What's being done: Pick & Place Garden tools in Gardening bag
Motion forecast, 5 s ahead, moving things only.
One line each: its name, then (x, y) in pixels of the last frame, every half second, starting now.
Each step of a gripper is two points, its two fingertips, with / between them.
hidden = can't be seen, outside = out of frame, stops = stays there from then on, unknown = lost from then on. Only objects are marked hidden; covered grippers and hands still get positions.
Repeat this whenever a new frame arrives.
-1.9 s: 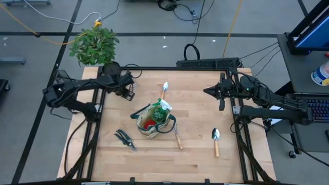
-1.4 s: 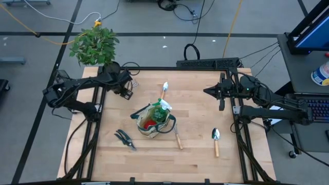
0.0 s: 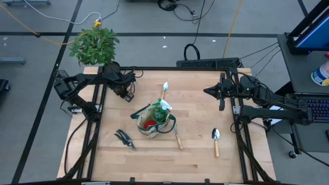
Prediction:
wooden-handled hand rake: (130, 89) hidden (132, 89) (137, 92) (142, 94) (142, 97) (143, 94) (153, 99) (155, 101) stops
robot's left gripper: (121, 97)/(122, 98) (123, 99)/(124, 100) (127, 100)/(129, 100) (136, 103)/(136, 103) (139, 108)/(139, 108) (140, 110)/(139, 110) (142, 108)/(142, 107) (152, 113)/(152, 112) (154, 113)/(154, 112) stops
robot's right gripper: (204, 90)/(204, 90) (204, 89)/(204, 89) (200, 85)/(200, 85) (187, 90)/(187, 90) (172, 100)/(172, 100) (156, 105)/(156, 105) (156, 107)/(156, 104) (157, 110)/(156, 104) (158, 109)/(157, 104) (152, 106)/(150, 102) (152, 105)/(151, 102)

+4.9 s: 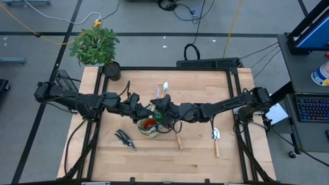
wooden-handled hand rake: (155, 103) (155, 102) (157, 100) (162, 94) (164, 95) (158, 108) (151, 114) (148, 117) (147, 118) (148, 119) (150, 121)
robot's left gripper: (154, 115)/(154, 113) (154, 114)/(154, 113) (155, 111)/(155, 111) (149, 105)/(148, 109) (139, 102)/(140, 107) (133, 103)/(134, 109) (127, 104)/(129, 111) (124, 107)/(125, 115) (125, 114)/(125, 121) stops
robot's right gripper: (152, 105)/(151, 101) (151, 107)/(150, 105) (153, 102)/(153, 101) (160, 92)/(160, 91) (159, 95)/(161, 92) (155, 110)/(155, 107) (147, 112)/(147, 109) (142, 113)/(143, 111) (144, 115)/(144, 113) stops

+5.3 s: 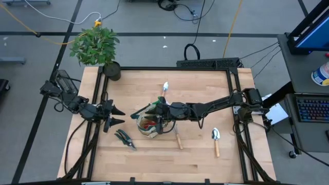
robot's left gripper: (125, 115)/(125, 121) (126, 114)/(125, 120) (126, 114)/(126, 120) (126, 115)/(126, 120) (126, 112)/(126, 118) (126, 108)/(127, 114) (125, 106)/(127, 111) stops
robot's right gripper: (144, 117)/(145, 113) (143, 114)/(144, 110) (154, 100)/(155, 96) (166, 84)/(167, 81) (169, 76)/(169, 73) (168, 80)/(168, 77) (165, 79)/(166, 78) (164, 83)/(166, 81) (162, 89)/(164, 88) (163, 91)/(165, 90) (163, 93)/(165, 91)

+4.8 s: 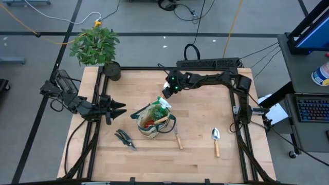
robot's right gripper: (163, 92)/(165, 91) (162, 93)/(164, 92) (163, 92)/(165, 91) (163, 96)/(165, 95) (164, 96)/(166, 95) (168, 93)/(169, 92) (168, 93)/(169, 92) (165, 84)/(167, 83) (165, 84)/(167, 79) (163, 85)/(165, 80) (165, 90)/(164, 84)

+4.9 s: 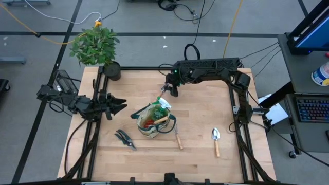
robot's right gripper: (165, 89)/(165, 83) (165, 92)/(164, 86) (164, 93)/(163, 86) (165, 97)/(162, 91) (161, 95)/(159, 89) (163, 94)/(160, 89) (164, 98)/(161, 92) (164, 101)/(161, 96) (163, 101)/(161, 96) (163, 102)/(162, 97) (162, 100)/(161, 99)

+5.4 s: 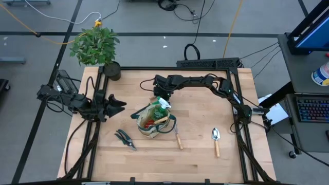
robot's left gripper: (127, 104)/(125, 109) (127, 105)/(125, 109) (127, 105)/(125, 110) (127, 105)/(125, 110) (127, 105)/(125, 109) (125, 95)/(125, 101) (116, 81)/(119, 85) (132, 84)/(135, 88) (143, 82)/(147, 85) (152, 86)/(156, 89) (154, 93)/(158, 95)
robot's right gripper: (161, 100)/(161, 100) (168, 94)/(168, 94) (166, 91)/(166, 91) (162, 91)/(162, 88) (160, 95)/(160, 89) (166, 90)/(166, 84) (166, 77)/(167, 71) (168, 63)/(169, 59) (172, 56)/(173, 51) (177, 50)/(178, 45) (178, 51)/(179, 46)

